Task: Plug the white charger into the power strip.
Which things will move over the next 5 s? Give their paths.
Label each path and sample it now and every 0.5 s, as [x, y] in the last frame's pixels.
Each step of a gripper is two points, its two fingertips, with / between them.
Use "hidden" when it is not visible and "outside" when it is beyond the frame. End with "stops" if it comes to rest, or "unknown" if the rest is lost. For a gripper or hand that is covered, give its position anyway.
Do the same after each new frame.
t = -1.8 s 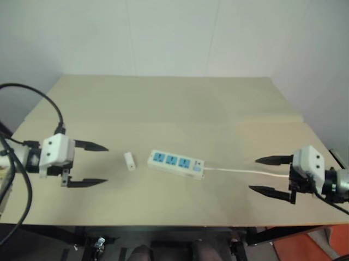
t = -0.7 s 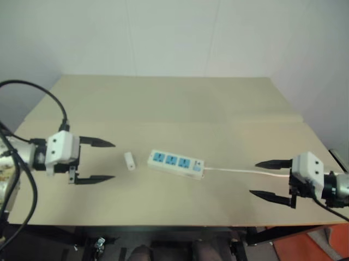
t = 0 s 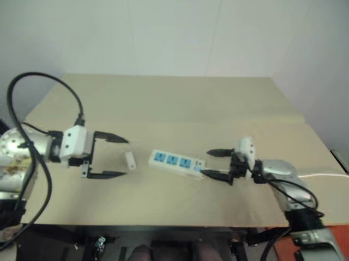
white power strip with blue sockets: [176, 164] [176, 164] [176, 164] [177, 165] [199, 177] [185, 185] [179, 184] stops
left gripper: [129, 142]/[127, 173] [133, 145]/[130, 175] [135, 145]/[131, 176] [136, 144]/[133, 175] [140, 127]/[130, 154] [149, 149]/[122, 159] [141, 154]/[113, 160] [140, 157]/[112, 162] [142, 159]/[115, 167] [143, 160]/[117, 169] [138, 160]/[122, 165]
right gripper: [206, 152]/[200, 171] [199, 157]/[192, 175] [196, 158]/[188, 177] [198, 161]/[191, 178] [221, 172]/[215, 192] [207, 177]/[203, 198] [201, 176]/[197, 197] [199, 175]/[194, 197] stops

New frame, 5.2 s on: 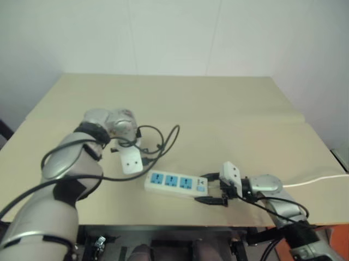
white charger: hidden [165, 145] [174, 129] [176, 158] [178, 168] [175, 169] [174, 170] [173, 172] stops
white power strip with blue sockets: [176, 184] [176, 184] [165, 172] [164, 175] [164, 176] stops
left gripper: [134, 159]/[125, 162] [172, 144]/[165, 152] [179, 118]/[182, 128] [183, 149]/[183, 158] [184, 162]/[184, 170] [182, 162]/[182, 171] [181, 163]/[181, 172] [179, 165]/[179, 174] [178, 167]/[178, 177] [175, 166]/[173, 181] [171, 164]/[167, 186]
right gripper: [199, 176]/[194, 198] [198, 176]/[194, 198] [188, 164]/[182, 184] [186, 166]/[181, 186] [186, 167]/[181, 189] [185, 167]/[181, 189] [185, 167]/[181, 189] [185, 168]/[180, 189] stops

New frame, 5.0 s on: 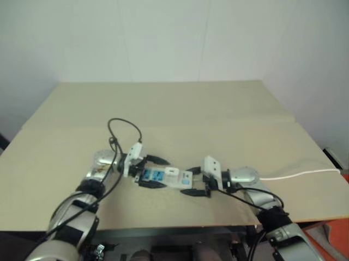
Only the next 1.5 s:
left gripper: [171, 164]/[167, 186] [150, 163]/[146, 187] [129, 162]/[124, 188] [115, 159]/[110, 188]
right gripper: [185, 171]/[180, 191] [201, 169]/[198, 192] [218, 168]/[216, 193] [230, 169]/[228, 195]

